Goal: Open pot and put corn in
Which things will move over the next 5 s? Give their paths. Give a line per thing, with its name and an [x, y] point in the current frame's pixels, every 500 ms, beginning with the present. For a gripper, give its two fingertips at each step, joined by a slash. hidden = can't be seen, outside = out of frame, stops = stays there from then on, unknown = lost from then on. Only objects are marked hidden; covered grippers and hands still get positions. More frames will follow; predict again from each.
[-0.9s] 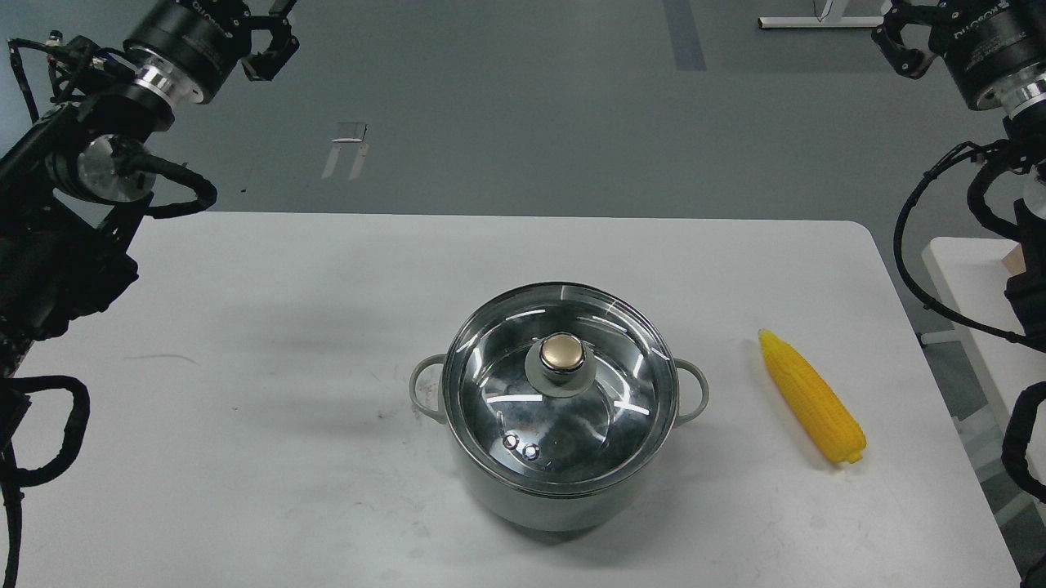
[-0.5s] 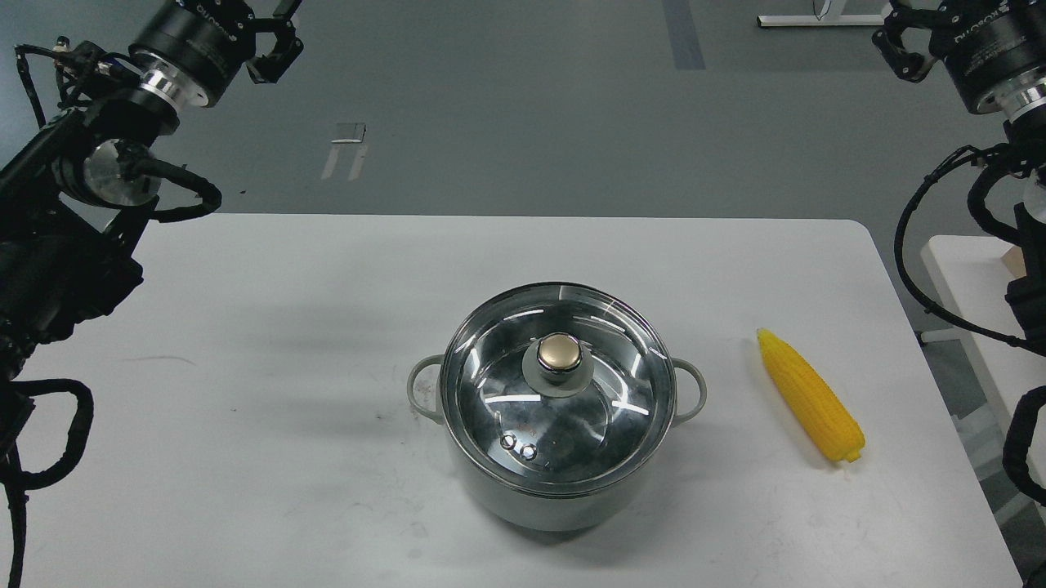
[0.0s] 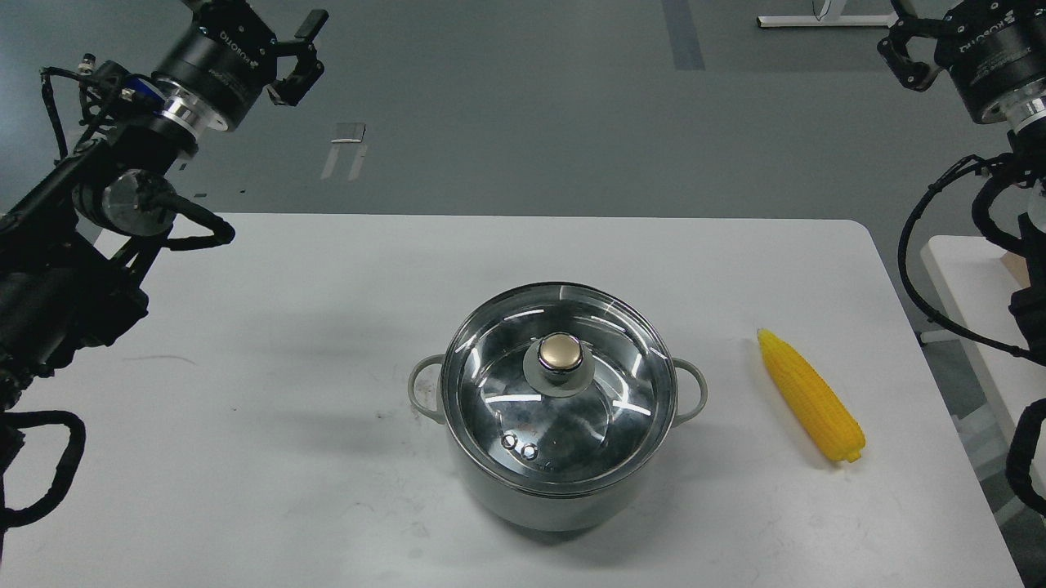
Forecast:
glass pot lid with brass knob: [559, 389] [559, 389] [559, 389] [559, 389] [559, 389] [563, 373] [390, 280] [195, 310] [172, 379] [194, 394] [192, 396]
robot's left gripper: outside/[320, 9] [447, 98]/[434, 129] [530, 321]/[501, 260] [569, 370]/[544, 308] [571, 368]/[557, 337] [572, 348]/[567, 337] [422, 224]/[416, 215] [172, 267]/[164, 265] [169, 354]/[159, 351] [198, 378]/[171, 373] [181, 363]/[128, 363]
robot's right gripper: outside outside outside outside outside/[891, 4] outside/[889, 6] outside/[892, 16] outside/[892, 23] outside/[891, 27] outside/[885, 43] outside/[895, 57]

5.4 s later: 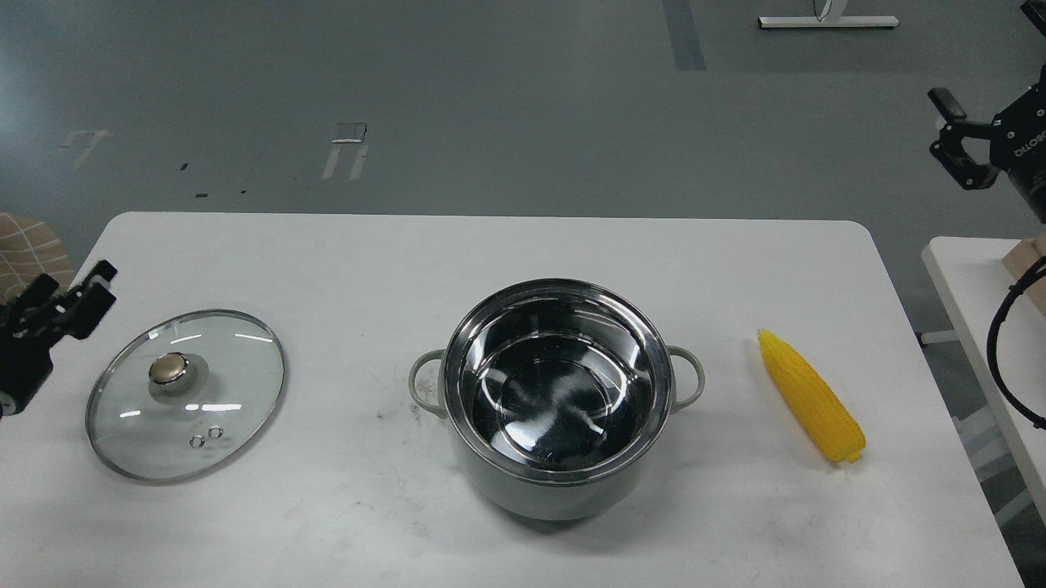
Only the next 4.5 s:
yellow corn cob: [812, 397] [812, 397] [812, 397] [815, 394] [834, 364] [828, 265] [600, 272] [560, 331] [564, 382] [559, 406]
robot's left gripper: [108, 271]/[55, 286] outside/[128, 42] outside outside outside outside outside outside outside outside
robot's right gripper: [1020, 10]/[934, 89] [906, 116]/[926, 163] [828, 322]/[896, 303] [806, 395]/[843, 385] [807, 397]/[807, 397] [830, 258]/[830, 258] [571, 235]/[571, 235] [566, 365]/[593, 339] [561, 364]/[610, 318] outside/[655, 19]

